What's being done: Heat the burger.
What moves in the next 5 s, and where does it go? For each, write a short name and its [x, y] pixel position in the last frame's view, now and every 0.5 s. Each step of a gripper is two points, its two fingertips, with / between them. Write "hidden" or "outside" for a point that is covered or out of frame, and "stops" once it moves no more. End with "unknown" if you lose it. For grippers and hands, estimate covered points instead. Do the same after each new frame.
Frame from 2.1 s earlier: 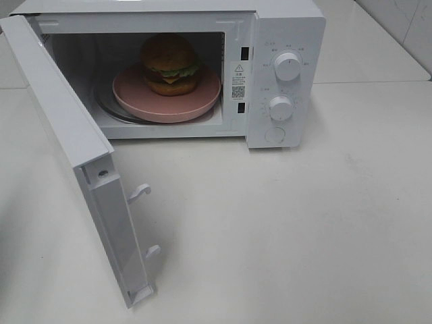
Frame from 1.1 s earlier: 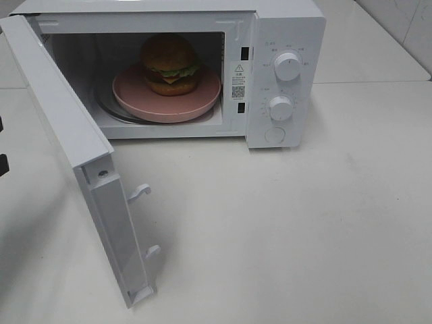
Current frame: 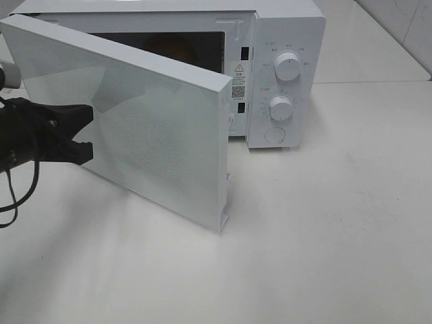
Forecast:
white microwave door: [128, 118] [138, 99] [138, 90] [138, 86] stops
left gripper: [90, 109]/[92, 116] [124, 93]/[126, 100] [166, 83]/[168, 89] [185, 87]/[196, 96] [191, 98]/[214, 113] [196, 109]/[233, 131] [143, 121]/[185, 157] [51, 134]/[92, 189] [16, 124]/[67, 177] outside outside

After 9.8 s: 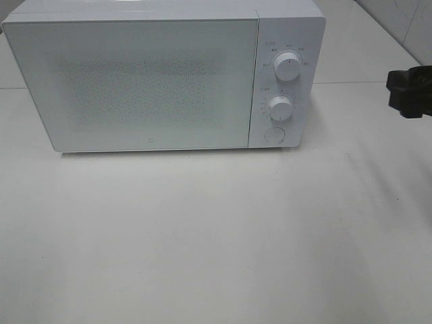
right gripper: [390, 82]/[416, 70] [351, 92]/[391, 85] [311, 103]/[366, 99] [278, 112]/[340, 111] [267, 109]/[325, 108] [263, 103]/[316, 102] [254, 101]/[307, 101] [254, 102]/[305, 102] [258, 103]/[301, 103] [265, 104]/[295, 104] [269, 105]/[292, 105]

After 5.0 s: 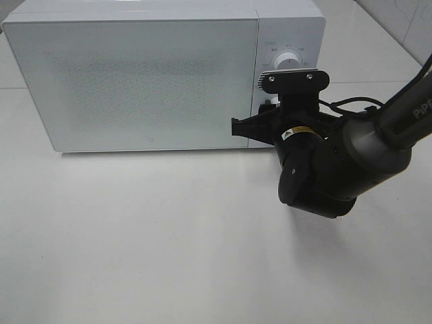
right gripper: [269, 105]/[292, 105] [273, 99]/[288, 115] [279, 97]/[281, 119] [281, 97]/[279, 119] [281, 97]/[279, 119] [279, 95]/[278, 122] [269, 91]/[274, 127] [251, 84]/[268, 129] [238, 108]/[261, 97] [277, 105]/[299, 76] [348, 120]/[373, 93]

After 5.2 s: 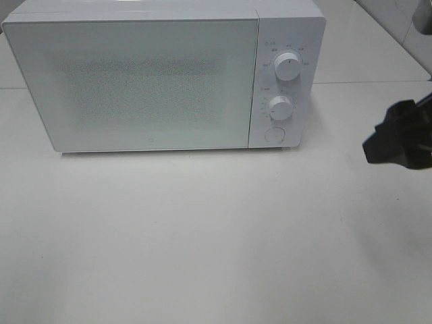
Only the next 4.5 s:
right gripper: [378, 128]/[406, 103] outside outside outside outside outside outside outside [393, 92]/[418, 69] [345, 108]/[367, 86]

